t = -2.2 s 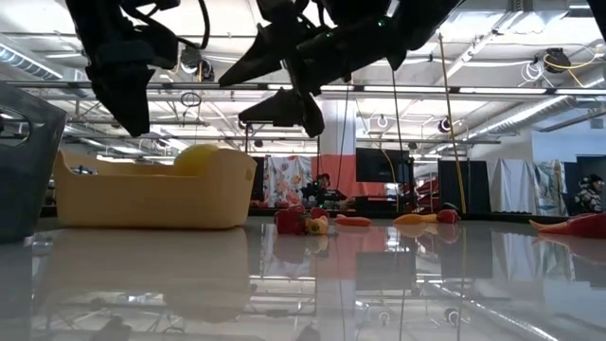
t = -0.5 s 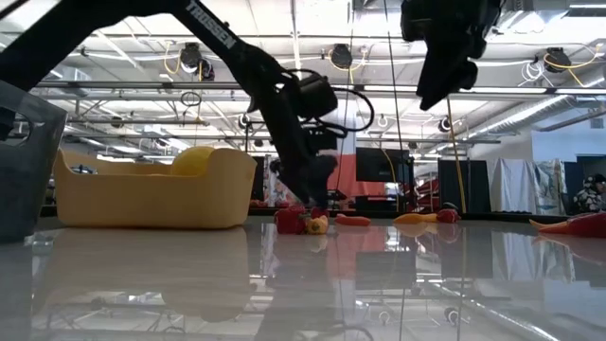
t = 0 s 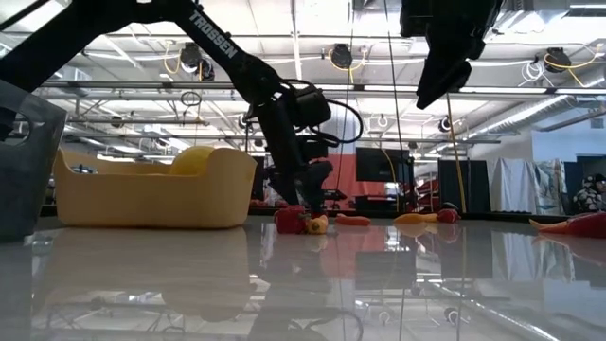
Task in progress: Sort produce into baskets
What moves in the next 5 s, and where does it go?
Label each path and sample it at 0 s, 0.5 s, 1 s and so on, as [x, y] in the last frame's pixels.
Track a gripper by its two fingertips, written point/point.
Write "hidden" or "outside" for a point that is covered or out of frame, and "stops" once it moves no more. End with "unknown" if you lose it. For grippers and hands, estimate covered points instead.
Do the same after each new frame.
red strawberry: [448, 216] [448, 216] [448, 216] [448, 216] [448, 216] [448, 216] [448, 216] [447, 216] [386, 194] [285, 159] [204, 130]
robot's left gripper: [298, 208]/[317, 212] [299, 210]/[312, 212] [304, 198]/[311, 198] [295, 200]/[308, 200] [289, 203]/[309, 201] [253, 150]/[270, 148] [205, 131]/[223, 124] [197, 134]/[215, 128] [177, 135]/[196, 128] [136, 142]/[157, 143] [99, 132]/[119, 139]
robot's right gripper: [418, 98]/[418, 110] [418, 98]/[418, 110] [418, 98]/[418, 109] [418, 98]/[418, 110] [419, 104]/[421, 115] [410, 159]/[422, 164] [435, 205]/[447, 204] [448, 227]/[456, 225] [456, 210]/[457, 210] [290, 131]/[292, 133] [187, 138]/[192, 143]

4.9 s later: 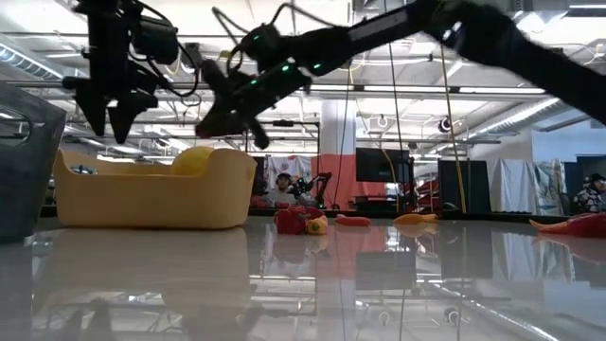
robot's left gripper: [100, 135]/[120, 142] [86, 142]/[107, 150] [106, 151]/[126, 155] [121, 149]/[141, 151] [162, 142]/[182, 139] [212, 155]/[230, 148] [241, 146]/[260, 137] [262, 114]/[284, 99] [288, 103]/[309, 83] [293, 110]/[315, 90] [295, 109]/[317, 88]
robot's right gripper: [195, 132]/[198, 135] [183, 141]/[195, 154] [249, 128]/[260, 141] [313, 127]/[323, 137] [382, 134]/[392, 146] [423, 135]/[433, 147] [441, 159]/[450, 170] stops

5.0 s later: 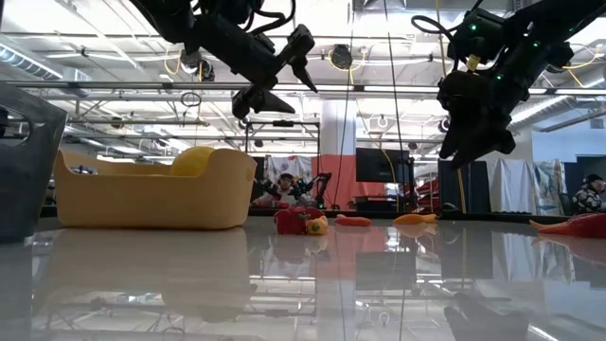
robot's left gripper: [295, 109]/[317, 88] [304, 119]/[325, 97] [308, 125]/[329, 101] [339, 135]/[358, 112] [335, 126]/[348, 109] [309, 140]/[326, 128] [296, 166]/[311, 161] [305, 192]/[313, 195] [306, 207]/[312, 209] [304, 217]/[309, 219] [305, 216]/[307, 216]
robot's right gripper: [440, 159]/[450, 170] [440, 159]/[450, 170] [439, 158]/[449, 169] [437, 156]/[443, 165] [424, 145]/[433, 158] [423, 144]/[432, 157] [426, 147]/[436, 160] [434, 153]/[445, 166] [440, 157]/[449, 169] stops

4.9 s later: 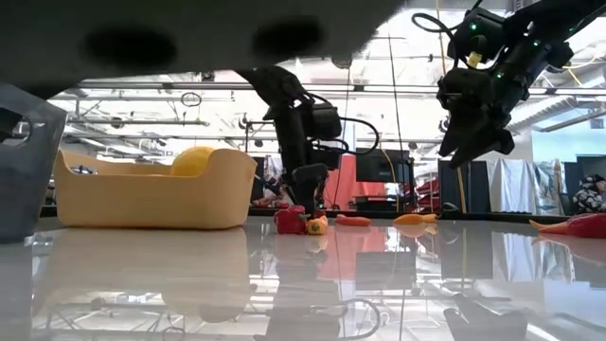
red strawberry: [314, 215] [309, 203] [276, 149] hidden hidden hidden hidden hidden hidden hidden hidden
robot's left gripper: [304, 217]/[307, 218] [300, 203]/[301, 203] [265, 151]/[265, 150] [194, 155]/[194, 155] [162, 178]/[166, 179] [158, 178]/[167, 180] [177, 166]/[186, 162] [192, 142]/[201, 136] [185, 144]/[195, 138] [184, 122]/[197, 114] [176, 93]/[189, 82]
robot's right gripper: [440, 157]/[449, 169] [440, 157]/[449, 169] [441, 153]/[450, 167] [430, 125]/[436, 141] [446, 92]/[453, 108] [563, 80]/[574, 98] outside outside outside outside outside

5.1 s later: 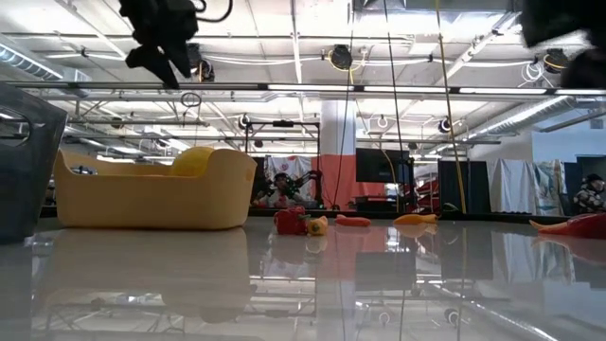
red strawberry: hidden [354, 105] [292, 120] [214, 131] hidden hidden hidden hidden hidden hidden hidden
robot's left gripper: [177, 88]/[188, 77] [191, 81]/[195, 61] [181, 48]/[181, 13] [150, 33]/outside [158, 32]/outside [160, 29]/outside [161, 36]/outside [201, 32]/outside [227, 45]/[226, 14] [253, 48]/[254, 25] [255, 53]/[257, 32]
robot's right gripper: outside [369, 109]/[373, 114] [281, 117]/[285, 122] [202, 124]/[207, 129] [165, 146]/[170, 150] [165, 151]/[172, 156] [172, 159]/[184, 166] [219, 154]/[227, 161] [331, 113]/[334, 124] [536, 133]/[521, 146] outside/[578, 200]

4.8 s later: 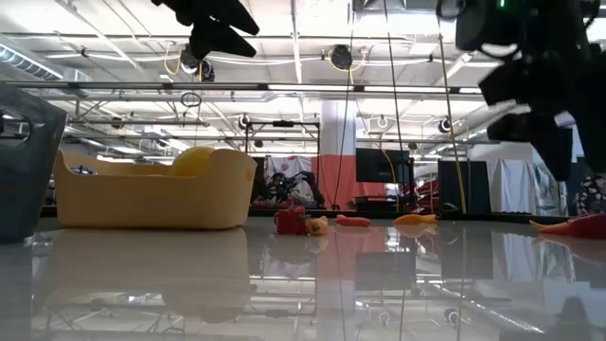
red strawberry: [590, 225] [590, 225] [557, 207] [524, 189] [347, 99] [253, 86] [189, 111] [173, 138] hidden hidden hidden
robot's left gripper: [255, 53]/[257, 32] [255, 53]/[257, 32] [253, 56]/[254, 35] [249, 60]/[250, 39] [192, 104]/[193, 88] [103, 113]/[105, 99] [26, 92]/[31, 68] [32, 80]/[43, 51] [46, 75]/[57, 43] [72, 79]/[68, 49] [152, 91]/[141, 80]
robot's right gripper: [602, 173]/[569, 182] outside/[578, 220] outside/[585, 231] [587, 220]/[579, 220] [347, 105]/[346, 109] [247, 74]/[249, 78] [179, 112]/[182, 115] [170, 141]/[174, 144] [163, 157]/[169, 162] [168, 155]/[177, 164] [273, 97]/[277, 109]

